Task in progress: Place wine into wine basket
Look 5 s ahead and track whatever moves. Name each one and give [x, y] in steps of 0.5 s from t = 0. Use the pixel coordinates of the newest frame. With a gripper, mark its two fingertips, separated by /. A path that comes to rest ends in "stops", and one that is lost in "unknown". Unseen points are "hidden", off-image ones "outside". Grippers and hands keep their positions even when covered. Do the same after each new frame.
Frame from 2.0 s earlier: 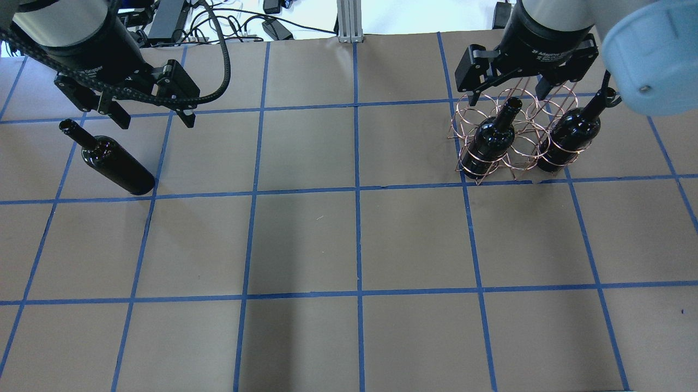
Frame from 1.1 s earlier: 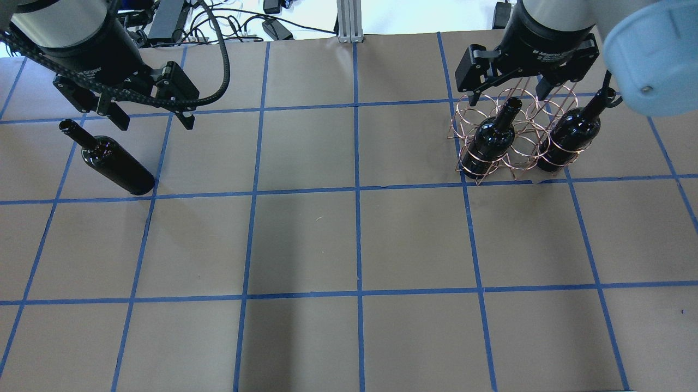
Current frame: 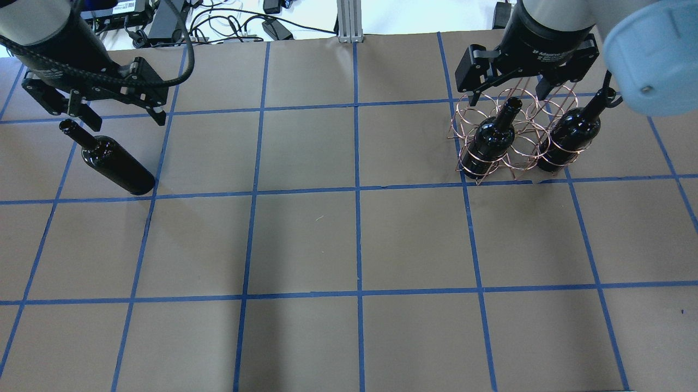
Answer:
robot's left gripper: [101, 127]/[160, 121] [28, 120]/[86, 112] [11, 116]/[65, 109] [33, 118]/[80, 114] [51, 127]/[95, 123] [55, 133]/[98, 129] [62, 136]/[100, 133] [69, 140]/[100, 137] [73, 144]/[95, 142] [72, 142]/[87, 141] [90, 124]/[106, 123]

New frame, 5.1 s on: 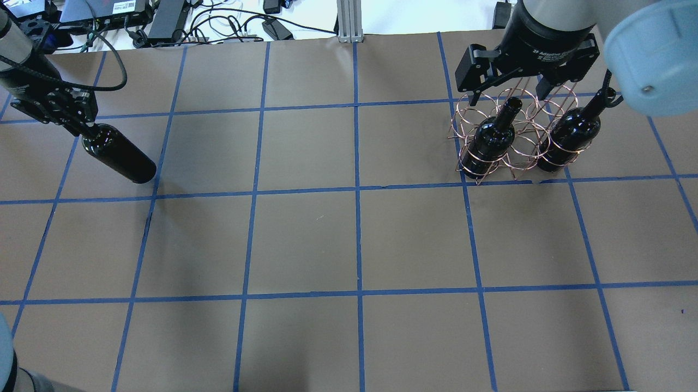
dark wine bottle: [113, 149] [180, 132] [247, 145] [283, 172] [303, 199] [314, 216] [322, 230] [331, 241] [334, 244] stops
robot's left gripper: [94, 122]/[111, 121] [151, 112]/[168, 111] [223, 125]/[241, 123] [261, 155]/[279, 154] [286, 183]/[304, 183] [300, 203]/[318, 202] [309, 219]/[327, 219] [315, 225]/[333, 225] [318, 227]/[336, 227] stops

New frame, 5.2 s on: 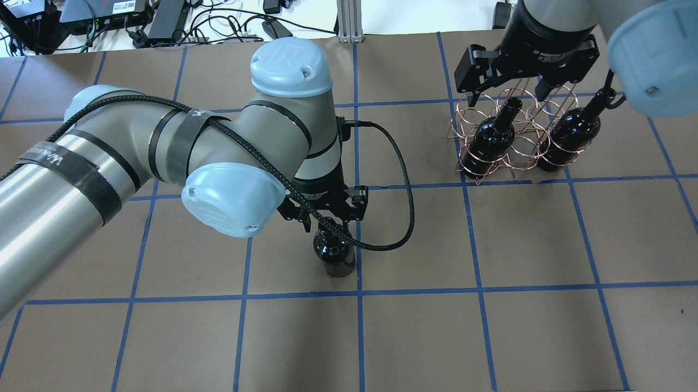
dark wine bottle: [334, 247] [334, 247] [334, 247] [334, 247] [334, 247] [334, 247] [334, 247] [349, 236] [368, 222] [387, 208] [455, 178]
robot's left gripper: [311, 228]/[343, 228] [301, 197]/[354, 196] [233, 133]/[288, 125] [140, 94]/[195, 88] [87, 96]/[145, 91] [91, 102]/[150, 98] [93, 107]/[152, 102] [95, 111]/[154, 107] [101, 116]/[159, 112] [111, 116]/[170, 114] [129, 120]/[188, 119]
robot's right gripper: [473, 100]/[536, 95] [475, 100]/[538, 95] [473, 101]/[536, 97] [436, 114]/[497, 115] [331, 153]/[384, 162] [314, 184]/[367, 188] [315, 215]/[366, 216] [313, 221]/[363, 222] [329, 223]/[346, 223] [350, 193]/[369, 194] [482, 152]/[503, 152]

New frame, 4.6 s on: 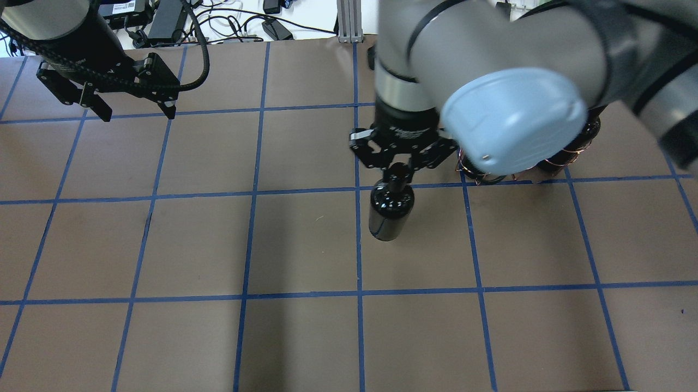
dark wine bottle: [392, 205] [477, 169] [563, 133] [574, 115] [560, 104] [550, 103] [545, 110] [537, 125] [535, 130] [534, 135] [533, 136]
robot's left gripper: [112, 117]/[171, 115] [135, 120]/[194, 120] [145, 126]/[204, 125] [147, 134]/[205, 133] [146, 135]/[204, 134] [145, 135]/[203, 134] [144, 135]/[203, 135] [144, 135]/[203, 135] [142, 136]/[202, 136] [141, 135]/[200, 135] [156, 132]/[214, 130]
robot's right gripper: [376, 181]/[396, 181] [521, 142]/[543, 141] [611, 87]/[635, 87] [602, 62]/[625, 62] [582, 51]/[602, 50] [571, 61]/[590, 61] [566, 66]/[585, 65] [555, 81]/[572, 80] [552, 87]/[569, 86] [548, 77]/[588, 74] [571, 57]/[635, 52]

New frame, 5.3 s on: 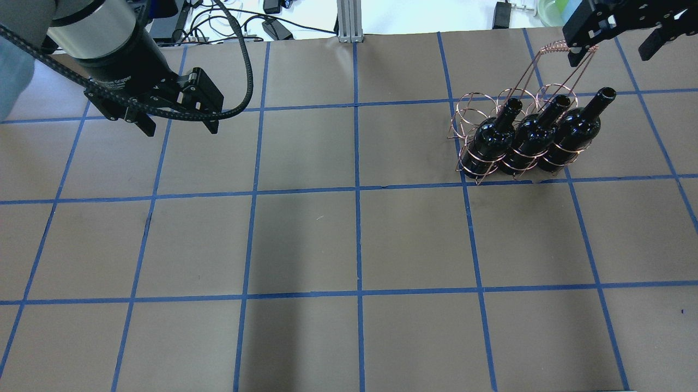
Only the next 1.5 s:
robot's right gripper: [577, 60]/[644, 55] [527, 72]/[591, 62] [483, 95]/[543, 85] [491, 99]/[555, 97]

